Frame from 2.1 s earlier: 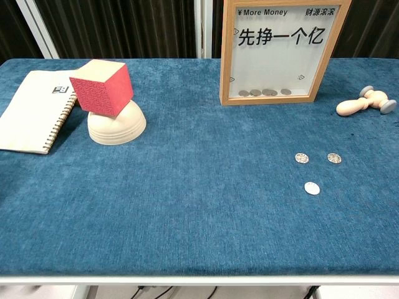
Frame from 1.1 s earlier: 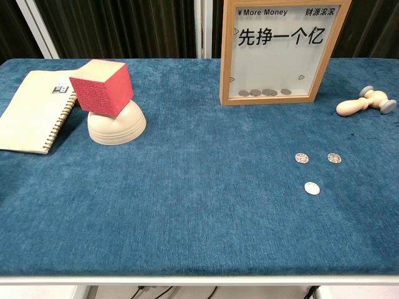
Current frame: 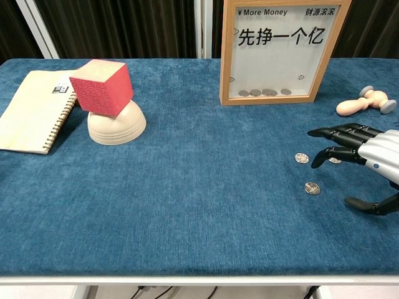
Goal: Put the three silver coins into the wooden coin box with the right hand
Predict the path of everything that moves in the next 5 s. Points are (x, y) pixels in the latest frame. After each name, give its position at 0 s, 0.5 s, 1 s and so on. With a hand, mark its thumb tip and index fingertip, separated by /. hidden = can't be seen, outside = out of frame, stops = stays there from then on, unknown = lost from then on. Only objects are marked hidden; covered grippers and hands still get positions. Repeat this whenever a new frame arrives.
silver coin: (312, 188) (312, 188) (312, 188) (312, 188) (315, 189) (318, 190) (319, 190) (318, 189) (319, 184) (322, 177) (330, 143)
right robot hand: (347, 200)/(313, 166) (341, 205)/(304, 163) (331, 202)/(307, 182) (329, 201)/(306, 184) (325, 196)/(309, 188) (320, 192)/(312, 189) (316, 190)/(305, 182) (315, 190)/(300, 177) (316, 185)/(307, 177) (320, 178)/(318, 176) (329, 145)/(328, 143)

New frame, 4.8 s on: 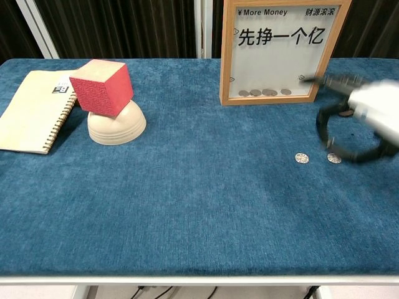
silver coin: (330, 143) hidden hidden hidden hidden hidden (267, 84) (266, 93) stops
right robot hand: (329, 145)/(328, 143) outside outside outside outside outside outside outside (362, 141)/(320, 84) (336, 158)/(306, 124) (324, 162)/(305, 144)

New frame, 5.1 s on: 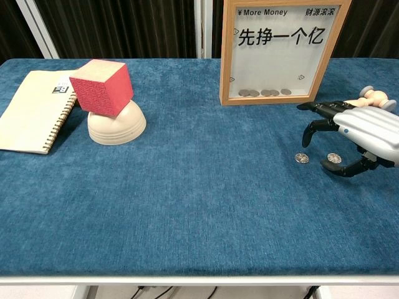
silver coin: (302, 158) (302, 158) (302, 158) (302, 158) (302, 157) (307, 160) (309, 160) (309, 159) (309, 157) (312, 149) hidden
right robot hand: (322, 162)/(305, 146) (319, 168)/(302, 152) (315, 169)/(299, 154) (314, 168)/(299, 156) (314, 167)/(299, 156) (308, 162)/(303, 159) (307, 161)/(296, 151) (306, 161)/(292, 145) (308, 158)/(307, 156) (317, 126)/(315, 124) (346, 3)/(343, 0)

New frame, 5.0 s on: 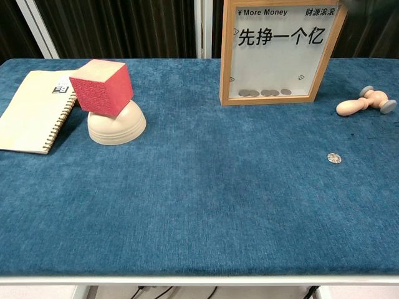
right robot hand: (346, 3)/(343, 0) outside outside outside outside outside outside (388, 123)/(351, 68) (369, 151)/(337, 111) (357, 165)/(333, 139) (353, 170)/(332, 147)

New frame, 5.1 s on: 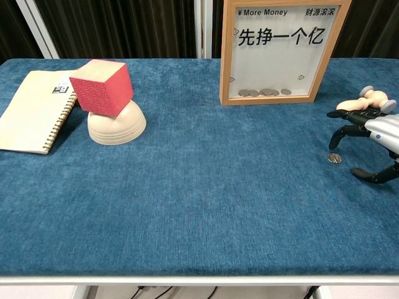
silver coin: (334, 158) (334, 158) (334, 159) (335, 160) (335, 157) (335, 156) (336, 156) (334, 155) (337, 146) (340, 29) hidden
right robot hand: (352, 171)/(331, 148) (349, 170)/(332, 156) (348, 169)/(334, 156) (346, 166)/(335, 158) (344, 164)/(332, 156) (339, 160)/(331, 155) (334, 157)/(330, 155) (334, 157)/(331, 154) (337, 147)/(335, 145) (342, 32)/(340, 25) outside

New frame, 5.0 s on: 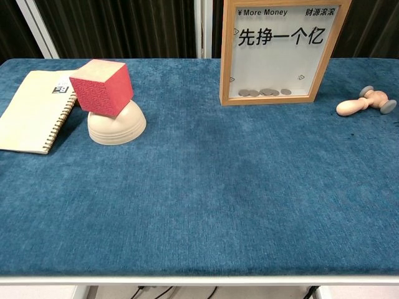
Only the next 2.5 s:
silver coin: hidden hidden hidden hidden (275, 57) (272, 86)

